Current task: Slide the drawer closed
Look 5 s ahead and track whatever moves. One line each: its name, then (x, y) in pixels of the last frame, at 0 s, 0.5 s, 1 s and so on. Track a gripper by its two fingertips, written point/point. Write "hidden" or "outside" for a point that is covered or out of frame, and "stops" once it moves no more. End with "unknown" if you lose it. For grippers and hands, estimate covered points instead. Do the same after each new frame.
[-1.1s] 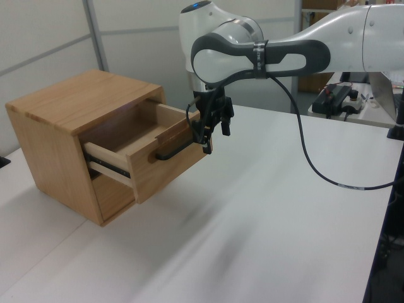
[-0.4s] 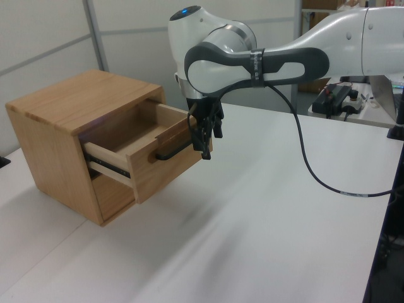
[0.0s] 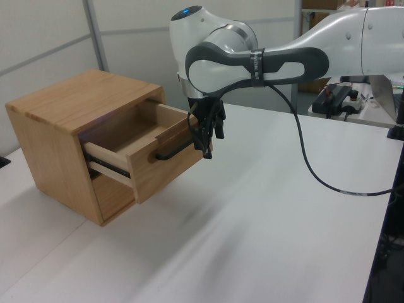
wooden drawer with black handle: (144, 143) (144, 143) (144, 143) (137, 140) (122, 133) (108, 128) (103, 126) stops
gripper: (219, 139)/(208, 158) (224, 146)/(217, 155) (204, 154)/(204, 154) (183, 165)/(183, 165) (158, 153)/(158, 154) (138, 139)/(138, 139) (137, 137)/(137, 137) (170, 155)/(170, 155) (214, 142)/(212, 145) (221, 134)/(214, 147) (222, 129)/(210, 146)

